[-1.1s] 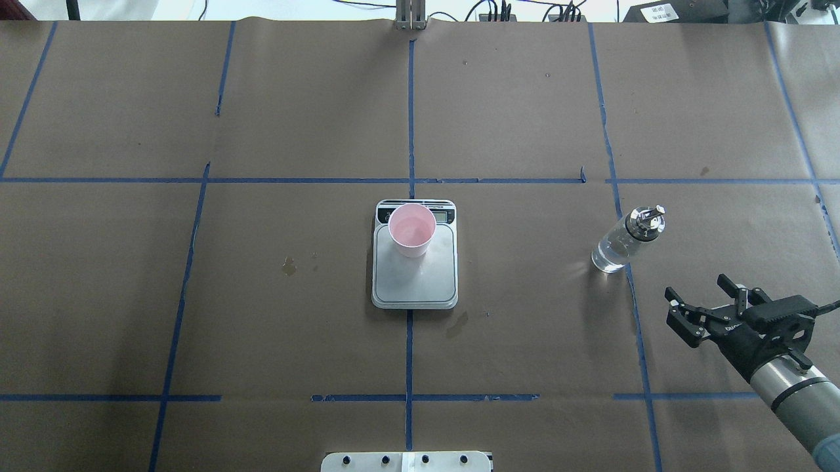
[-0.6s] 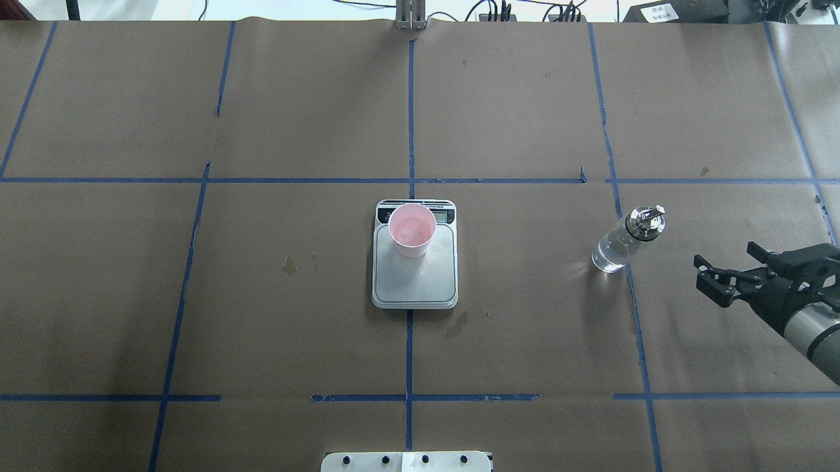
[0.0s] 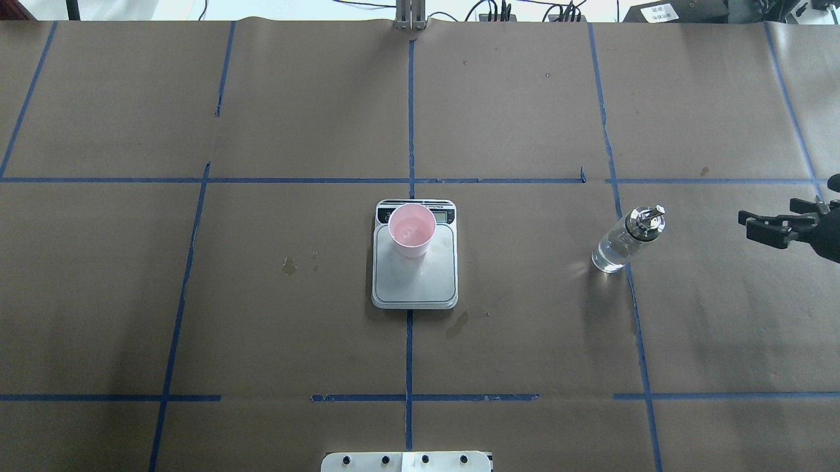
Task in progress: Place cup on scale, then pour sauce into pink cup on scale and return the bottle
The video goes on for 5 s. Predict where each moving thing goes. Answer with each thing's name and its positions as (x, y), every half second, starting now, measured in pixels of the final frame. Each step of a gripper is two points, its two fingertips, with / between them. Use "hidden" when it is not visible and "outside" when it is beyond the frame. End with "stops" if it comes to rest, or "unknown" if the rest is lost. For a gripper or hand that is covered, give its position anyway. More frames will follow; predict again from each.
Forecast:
robot's right gripper: (741, 215)/(789, 204) (810, 165)/outside outside outside outside outside outside stops

